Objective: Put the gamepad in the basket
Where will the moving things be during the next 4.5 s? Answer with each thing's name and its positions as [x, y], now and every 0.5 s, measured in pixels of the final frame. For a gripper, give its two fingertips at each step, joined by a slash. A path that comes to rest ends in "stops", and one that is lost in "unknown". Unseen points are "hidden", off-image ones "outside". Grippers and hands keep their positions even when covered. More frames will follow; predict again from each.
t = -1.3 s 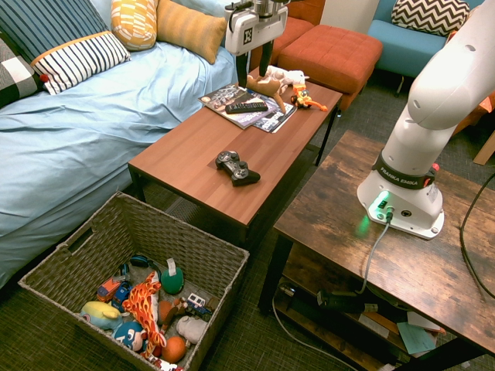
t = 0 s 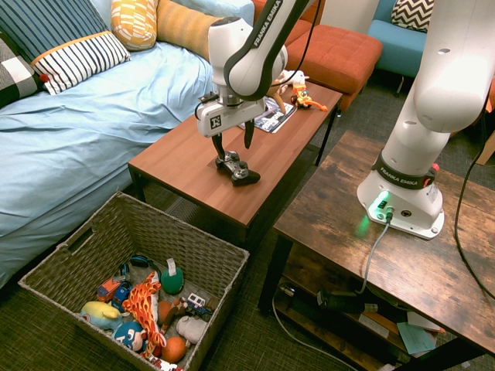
black gamepad: [237, 168] [237, 168] [237, 168] [236, 167] [227, 148] [190, 181] [154, 214] [150, 260] [152, 298] [154, 322]
robot gripper: [222, 159]/[247, 148] [223, 167]/[249, 157] [224, 174]/[250, 165] [229, 173]/[244, 166] [217, 155]/[232, 146] [179, 189]/[193, 178] [140, 223]/[153, 210] [136, 268]/[149, 255] [133, 293]/[150, 276] [128, 298]/[150, 276]

